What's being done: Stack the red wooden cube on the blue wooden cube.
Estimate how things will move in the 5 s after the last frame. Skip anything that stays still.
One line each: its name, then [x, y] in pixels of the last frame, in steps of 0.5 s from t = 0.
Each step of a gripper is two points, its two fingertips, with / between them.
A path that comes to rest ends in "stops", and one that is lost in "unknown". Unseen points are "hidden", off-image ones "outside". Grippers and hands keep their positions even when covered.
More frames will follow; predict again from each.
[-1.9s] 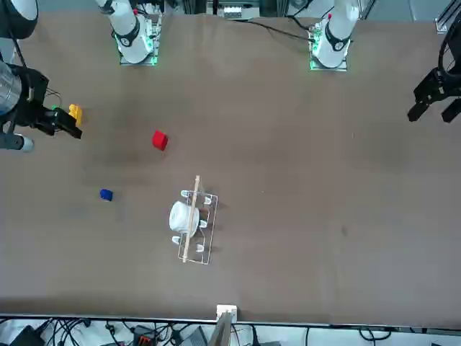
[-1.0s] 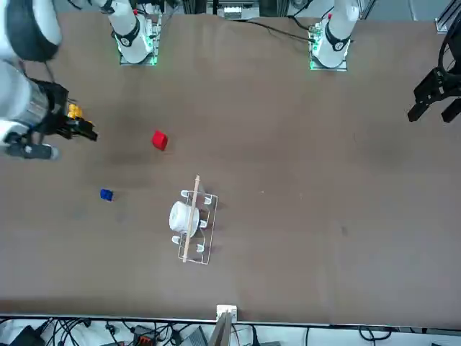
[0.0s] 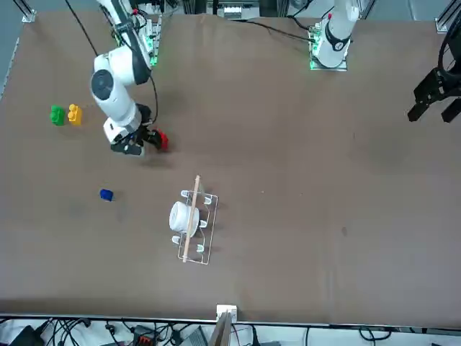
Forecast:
red wooden cube: [160, 141] [160, 141] [160, 141] [160, 141] [160, 141] [159, 141] [159, 143] [149, 152] [127, 165] [107, 179] [99, 188]
left gripper: [161, 146]/[150, 142] [163, 143]/[151, 142] [165, 142]/[151, 141] [166, 141]/[151, 140] [167, 142]/[151, 141] [167, 141]/[151, 141] [168, 142]/[152, 143] [157, 149]/[141, 151] [136, 161]/[120, 165] [115, 174]/[99, 180] [109, 184]/[91, 189]

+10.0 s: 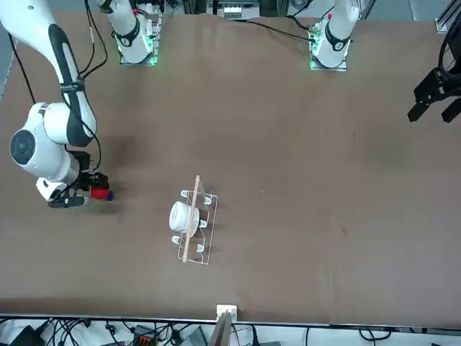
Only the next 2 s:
left gripper: [108, 187]/[87, 190] [91, 184]/[68, 187] [68, 164]/[41, 166] [64, 152]/[36, 151] [61, 140]/[32, 137]

